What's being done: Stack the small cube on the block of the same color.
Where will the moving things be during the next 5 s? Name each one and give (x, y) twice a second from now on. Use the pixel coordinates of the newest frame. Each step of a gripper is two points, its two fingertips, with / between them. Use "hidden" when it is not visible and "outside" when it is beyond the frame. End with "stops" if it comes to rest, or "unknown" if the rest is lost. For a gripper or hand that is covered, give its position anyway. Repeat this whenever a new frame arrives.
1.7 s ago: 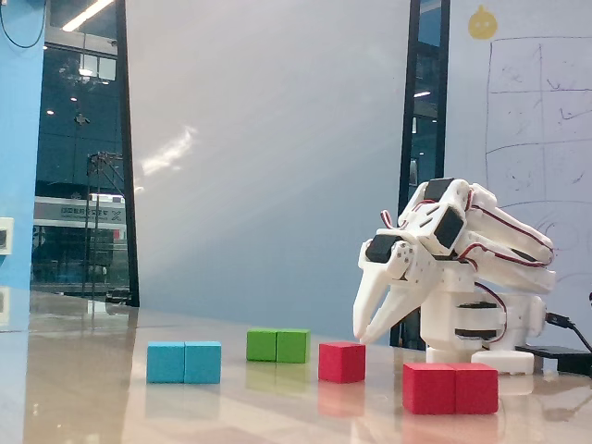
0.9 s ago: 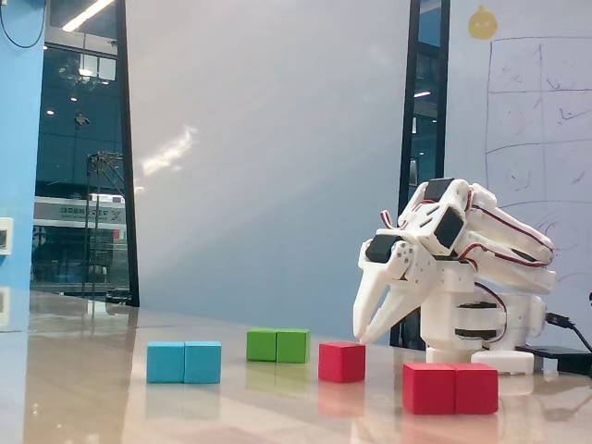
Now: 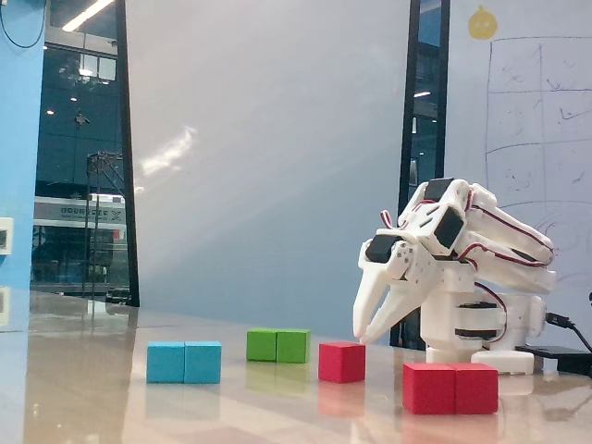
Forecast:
gripper: (363, 340)/(363, 340) (363, 340)/(363, 340) (363, 340)/(363, 340) (363, 340)/(363, 340) (363, 340)/(363, 340) (362, 335)/(362, 335) (337, 240)/(337, 240) (319, 288)/(319, 288) (349, 307)/(349, 307) (353, 308)/(353, 308) (364, 311)/(340, 314)

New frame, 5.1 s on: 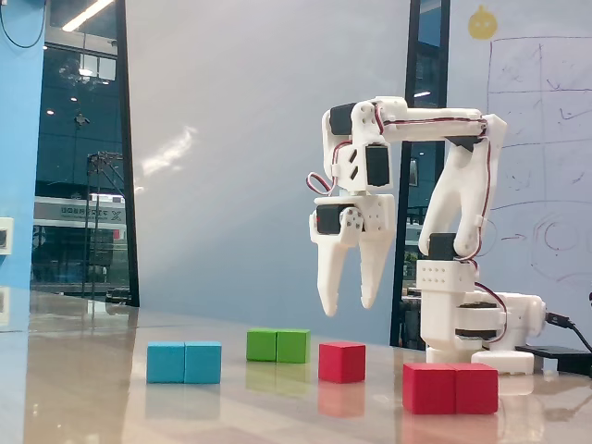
small red cube: (342, 362) (342, 362) (342, 362) (342, 362) (339, 342) (333, 310) (327, 278) (360, 255) (453, 246) (479, 281) (457, 321)
gripper: (365, 310)/(332, 315) (371, 325)/(332, 336) (362, 339)/(323, 349) (366, 359)/(327, 375) (363, 361)/(340, 370) (358, 355)/(334, 362) (344, 288)/(319, 287) (366, 269)/(347, 265) (480, 261)/(481, 253) (491, 300)/(494, 298) (462, 332)/(460, 334)

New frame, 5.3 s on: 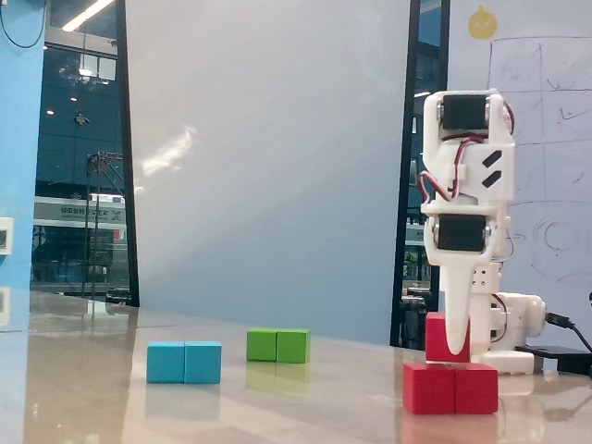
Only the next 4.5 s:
gripper: (460, 345)/(457, 350) (460, 349)/(457, 356) (460, 348)/(455, 360) (375, 341)/(341, 350) (301, 328)/(279, 328) (314, 323)/(313, 323) (345, 338)/(345, 338) (355, 338)/(355, 337) (362, 337)/(361, 336) (362, 338)/(362, 338)

